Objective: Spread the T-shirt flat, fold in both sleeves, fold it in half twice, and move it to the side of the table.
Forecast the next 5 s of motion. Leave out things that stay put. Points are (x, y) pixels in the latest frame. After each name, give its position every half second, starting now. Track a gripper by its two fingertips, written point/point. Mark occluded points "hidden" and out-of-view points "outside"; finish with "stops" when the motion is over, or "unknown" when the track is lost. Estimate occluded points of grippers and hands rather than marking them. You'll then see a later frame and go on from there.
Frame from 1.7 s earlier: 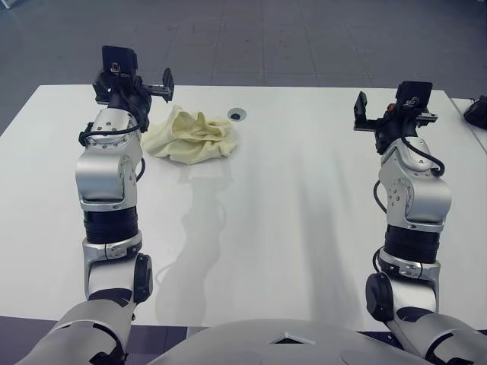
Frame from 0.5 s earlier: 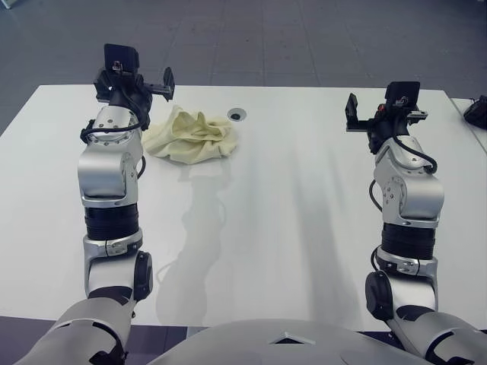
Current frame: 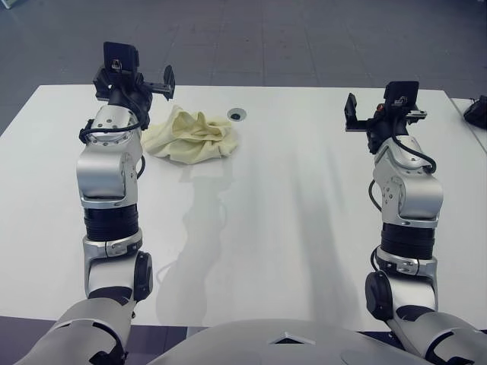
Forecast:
pale yellow T-shirt: (189, 137) (196, 140) (203, 144) (237, 173) (240, 181) (242, 188) (242, 188) (252, 184) (260, 181) stops
left gripper: (170, 65)/(105, 65) (180, 100)/(133, 88) (191, 135)/(161, 110) (231, 172)/(204, 141) (227, 157)/(193, 125) (223, 141)/(183, 108) (216, 139)/(174, 105) (215, 146)/(176, 111) (230, 173)/(202, 135) (242, 184)/(222, 154) (245, 182)/(239, 171)
right gripper: (351, 93)/(412, 91) (349, 90)/(409, 87) (347, 87)/(406, 83) (307, 125)/(353, 103) (294, 164)/(320, 137) (282, 203)/(288, 171) (279, 205)/(281, 188) (293, 172)/(293, 164) (301, 149)/(302, 143) stops

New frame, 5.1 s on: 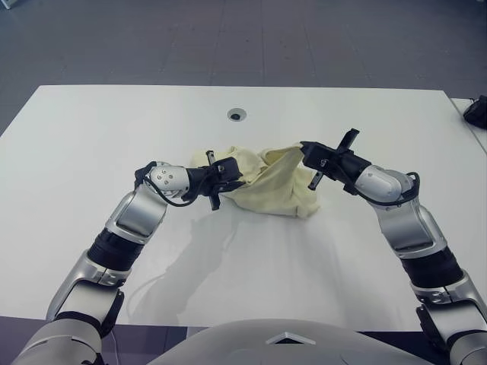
pale yellow T-shirt: (260, 181) (260, 181) (259, 148) (257, 104) (249, 53) (248, 64) (256, 137) (262, 195) stops
left gripper: (246, 182)/(243, 175) (247, 186)/(243, 175) (231, 123)/(229, 117) (217, 52)/(215, 49) outside outside outside (233, 240)/(234, 233) (242, 225)/(255, 198) (244, 219)/(258, 196) (244, 215)/(250, 206)
right gripper: (301, 148)/(301, 141) (300, 148)/(301, 141) (310, 113)/(310, 108) (318, 61)/(319, 56) outside outside outside (313, 243)/(311, 237) stops

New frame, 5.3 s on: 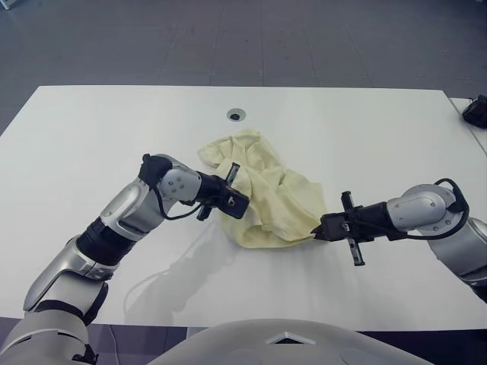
pale yellow T-shirt: (262, 194) (259, 132) (260, 61) (264, 56) (266, 105) (271, 46) (274, 19) (271, 49) (268, 78) (263, 167) (266, 213)
left gripper: (245, 208)/(247, 204) (207, 84)/(207, 81) outside outside (202, 71)/(202, 68) outside outside outside (216, 51)/(216, 47) (212, 209)/(213, 205) (203, 270)/(206, 264)
right gripper: (313, 238)/(310, 233) (327, 118)/(327, 112) outside outside (342, 84)/(343, 78) outside outside outside (324, 10)/(326, 5) (315, 213)/(316, 207) (321, 287)/(320, 279)

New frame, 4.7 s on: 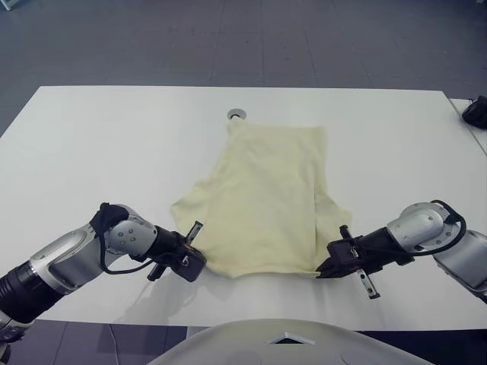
pale yellow T-shirt: (264, 205) (267, 218) (269, 223) (269, 223) (272, 220) (275, 217) (275, 217) (275, 217) (263, 214) (254, 212) (256, 212)
left gripper: (205, 265)/(206, 261) (202, 274)/(206, 266) (196, 235)/(196, 210) (198, 217)/(197, 180) (196, 209)/(187, 172) (191, 202)/(174, 167) (193, 215)/(176, 195) (191, 221)/(178, 212) (171, 209)/(165, 204) (162, 195)/(158, 192) (175, 181)/(163, 177)
right gripper: (316, 278)/(316, 271) (325, 294)/(322, 284) (343, 250)/(343, 228) (344, 236)/(347, 199) (355, 224)/(364, 185) (370, 211)/(387, 172) (360, 172)/(394, 140) (350, 151)/(393, 125) (350, 152)/(392, 125) (349, 161)/(389, 136) (343, 187)/(378, 166)

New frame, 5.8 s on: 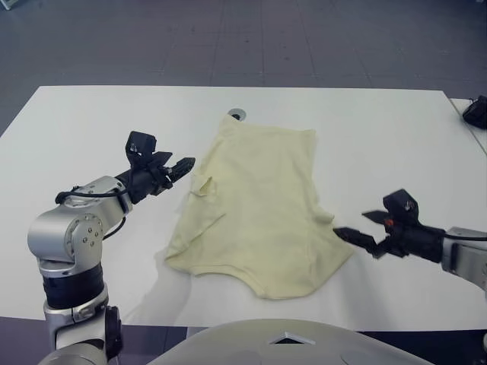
pale yellow T-shirt: (258, 212) (258, 212) (258, 212) (262, 208) (262, 203) (262, 202) (262, 204) (261, 205) (262, 205) (263, 205) (261, 200)
left gripper: (195, 159)/(173, 154) (207, 170)/(172, 165) (207, 178)/(174, 173) (199, 177)/(165, 173) (203, 179)/(169, 174) (202, 200)/(176, 186) (198, 232)/(184, 205) (194, 265)/(193, 224) (205, 269)/(208, 240) (210, 266)/(212, 255) (210, 266)/(211, 260)
right gripper: (333, 230)/(361, 214) (338, 255)/(358, 245) (337, 252)/(348, 246) (349, 236)/(354, 234) (322, 223)/(328, 219) (313, 230)/(318, 217) (318, 251)/(320, 223) (323, 271)/(322, 229) (319, 275)/(314, 242) (317, 275)/(312, 261) (324, 250)/(322, 244)

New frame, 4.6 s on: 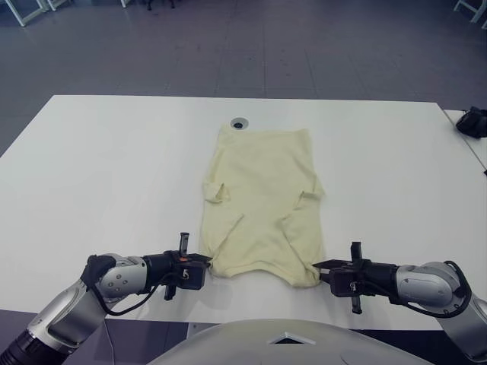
pale yellow T-shirt: (263, 205) (261, 199) (261, 221) (261, 238) (260, 225) (258, 205) (256, 196) (255, 190) (254, 187) stops
left gripper: (211, 265)/(212, 259) (209, 266)/(211, 261) (211, 293)/(212, 287) (212, 316)/(213, 310) (208, 274)/(209, 267) (205, 200)/(205, 194) (206, 165)/(204, 160) (208, 150)/(205, 146) (208, 145)/(203, 139) (205, 147)/(198, 132) (206, 176)/(199, 143)
right gripper: (317, 275)/(312, 265) (326, 244)/(325, 239) (331, 280)/(329, 274) (336, 307)/(334, 300) (331, 260)/(329, 252) (316, 190)/(315, 182) (302, 163)/(303, 155) (294, 152)/(297, 145) (295, 147)/(300, 140) (296, 141)/(302, 126) (293, 151)/(302, 123)

